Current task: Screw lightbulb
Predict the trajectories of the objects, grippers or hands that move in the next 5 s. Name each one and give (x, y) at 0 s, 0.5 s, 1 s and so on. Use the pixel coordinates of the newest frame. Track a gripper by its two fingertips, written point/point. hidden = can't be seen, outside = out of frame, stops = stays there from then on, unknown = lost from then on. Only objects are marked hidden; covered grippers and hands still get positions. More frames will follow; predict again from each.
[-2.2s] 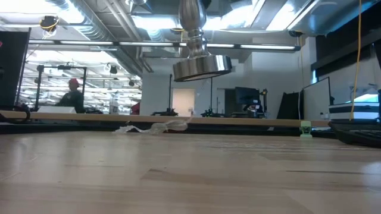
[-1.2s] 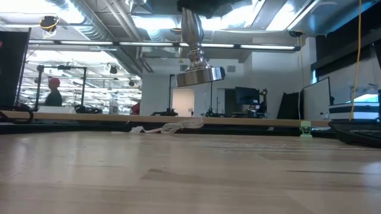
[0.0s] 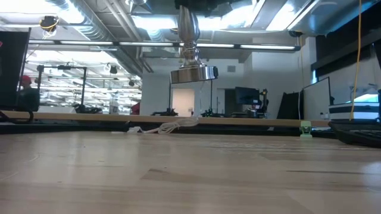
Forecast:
silver metal lamp with cord: (192, 46) (196, 45) (201, 43) (211, 44) (217, 46) (213, 47) (209, 49) (205, 49) (202, 48) (204, 47) (206, 47)
robot's right gripper: (176, 3)/(177, 7) outside outside outside outside outside outside (178, 1)/(179, 5) (178, 3)/(179, 6) (178, 1)/(179, 4) outside

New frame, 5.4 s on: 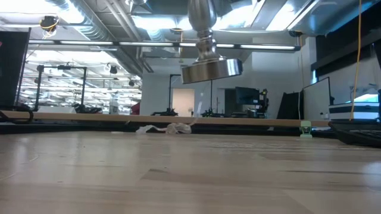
silver metal lamp with cord: (208, 46) (211, 45) (222, 46) (236, 54) (210, 73) (193, 83) (196, 83) stops
robot's left gripper: outside outside outside outside outside outside outside (164, 7)/outside (185, 47)/(198, 32) (200, 56)/(212, 47) (205, 51)/(211, 46)
robot's right gripper: outside outside outside (211, 6)/(206, 13) (190, 24)/(187, 31) (175, 32)/(173, 38) (186, 24)/(181, 39) outside/(231, 12) outside/(237, 2) outside/(231, 2) outside

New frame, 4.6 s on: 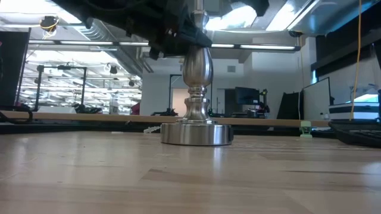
silver metal lamp with cord: (197, 83) (197, 82) (198, 81) (198, 80) (198, 78) (179, 69) (146, 54) (162, 58) (174, 57) (161, 56) (160, 56)
robot's left gripper: (203, 54)/(212, 46) (203, 52)/(210, 47) (201, 54)/(208, 49) (202, 49)/(209, 44) (203, 46)/(210, 40) (206, 22)/(210, 15) outside outside outside outside outside

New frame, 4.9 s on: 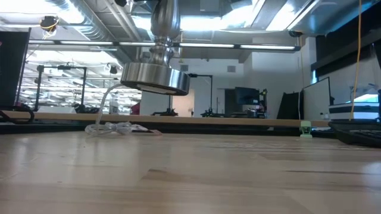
silver metal lamp with cord: (160, 56) (160, 55) (157, 53) (154, 51) (148, 49) (141, 46) (151, 47) (157, 50) (157, 54) (148, 56) (145, 56)
robot's left gripper: outside outside outside outside outside outside outside outside outside (167, 1)/outside outside

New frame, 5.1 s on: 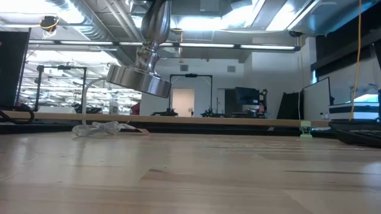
silver metal lamp with cord: (145, 56) (162, 54) (164, 53) (163, 53) (162, 53) (164, 53) (159, 55) (143, 57) (140, 57) (140, 57) (136, 48)
robot's left gripper: outside outside outside outside outside outside outside (167, 3)/(174, 2) (162, 5)/(170, 4) (164, 4)/(171, 3) outside

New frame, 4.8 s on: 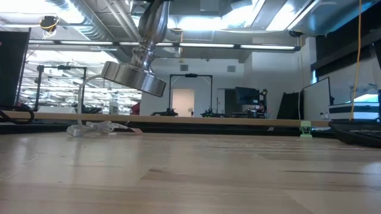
silver metal lamp with cord: (141, 56) (129, 36) (144, 45) (142, 47) (131, 50) (127, 51) (127, 51) (135, 51) (141, 49) (143, 46) (148, 46)
robot's left gripper: outside outside outside outside outside (155, 0)/outside (155, 0)/outside outside outside outside outside

